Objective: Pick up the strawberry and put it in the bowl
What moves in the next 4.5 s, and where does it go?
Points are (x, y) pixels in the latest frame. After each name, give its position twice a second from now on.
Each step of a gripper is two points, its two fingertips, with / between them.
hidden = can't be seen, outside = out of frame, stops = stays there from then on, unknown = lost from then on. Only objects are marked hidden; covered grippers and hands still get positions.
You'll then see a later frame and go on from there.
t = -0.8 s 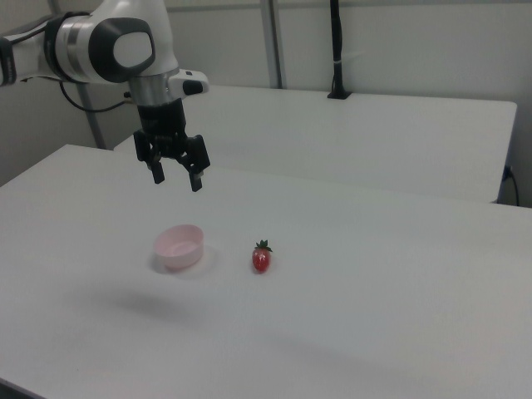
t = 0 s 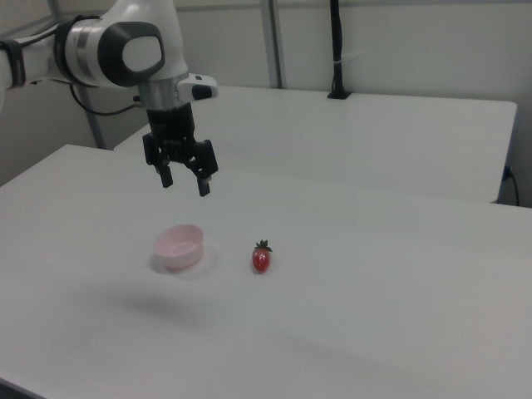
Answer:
red strawberry: (261, 258) (261, 258) (261, 258) (261, 257) (262, 254) (263, 252) (253, 241) (229, 240) (200, 244) (178, 247)
gripper: (204, 194)/(171, 187) (241, 210)/(209, 203) (289, 247)/(251, 247) (281, 259)/(246, 261) (273, 260)/(251, 261) (274, 250)/(257, 252) (271, 241)/(256, 242) (209, 213)/(194, 214) (192, 224)/(174, 224) (178, 197)/(152, 193)

